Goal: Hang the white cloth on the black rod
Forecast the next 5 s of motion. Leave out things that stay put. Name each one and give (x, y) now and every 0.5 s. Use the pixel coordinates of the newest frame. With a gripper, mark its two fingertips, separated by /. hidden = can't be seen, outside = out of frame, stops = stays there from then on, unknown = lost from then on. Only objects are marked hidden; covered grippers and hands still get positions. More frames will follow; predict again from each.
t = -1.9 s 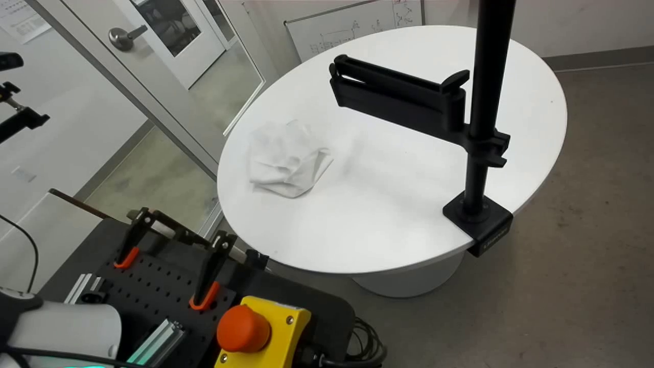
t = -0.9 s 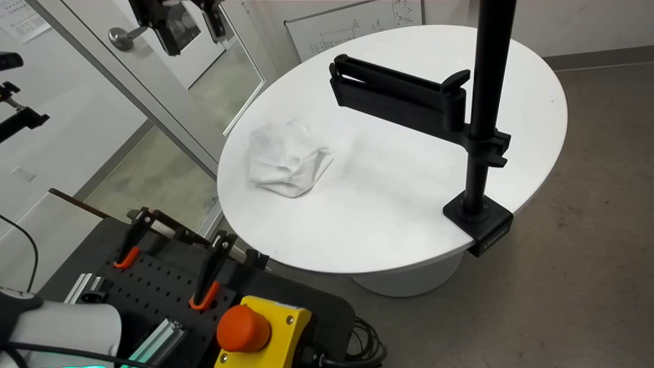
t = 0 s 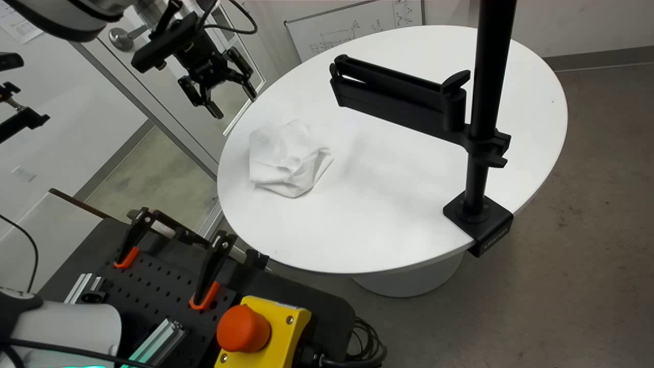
white cloth with blue stripes: (289, 159) (289, 159) (289, 159) (289, 159) (289, 159) (289, 159) (289, 159) (290, 159) (285, 162) (279, 166) (260, 172)
gripper: (254, 100)/(224, 117) (255, 120)/(224, 133) (255, 130)/(223, 141) (256, 131)/(224, 143) (256, 140)/(229, 155) (264, 132)/(243, 152) (272, 142)/(253, 160) (274, 151)/(264, 160) (267, 156)/(266, 157) (252, 158)/(252, 158) (227, 148)/(226, 149)

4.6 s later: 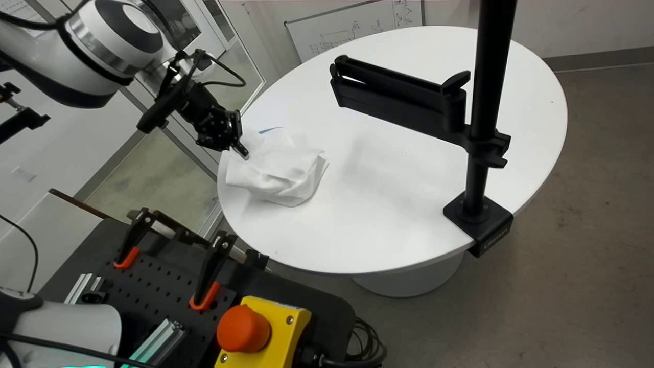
white cloth with blue stripes: (278, 167) (256, 171) (242, 144) (222, 118) (217, 109) (239, 90) (287, 72) (341, 69) (375, 78) (387, 92) (400, 107)
gripper: (247, 157)/(246, 158) (224, 144)/(223, 144) (209, 103)/(208, 104) (173, 61)/(172, 62) (157, 23)/(156, 24) outside outside outside outside outside outside

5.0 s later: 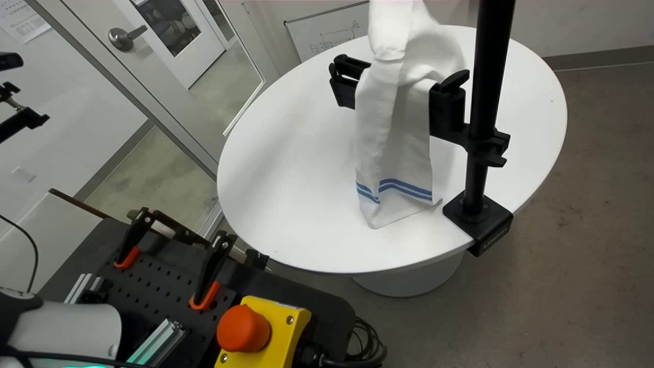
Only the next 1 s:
white cloth with blue stripes: (400, 107) (398, 135) (398, 135)

